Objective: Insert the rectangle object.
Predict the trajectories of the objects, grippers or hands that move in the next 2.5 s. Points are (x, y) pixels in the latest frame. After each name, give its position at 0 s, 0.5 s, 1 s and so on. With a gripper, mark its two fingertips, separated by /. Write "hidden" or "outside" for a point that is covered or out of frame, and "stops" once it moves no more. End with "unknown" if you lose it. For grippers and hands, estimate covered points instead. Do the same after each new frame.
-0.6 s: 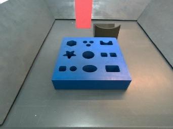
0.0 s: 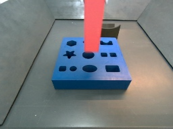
red rectangular block: (93, 22) (108, 35) (118, 37) (122, 41) (120, 46) (117, 47)
gripper: (103, 2)/(85, 2) (117, 20)/(99, 20) (128, 21)/(110, 21) (133, 30)/(117, 30) (132, 33)/(116, 33) (123, 39)/(107, 39)

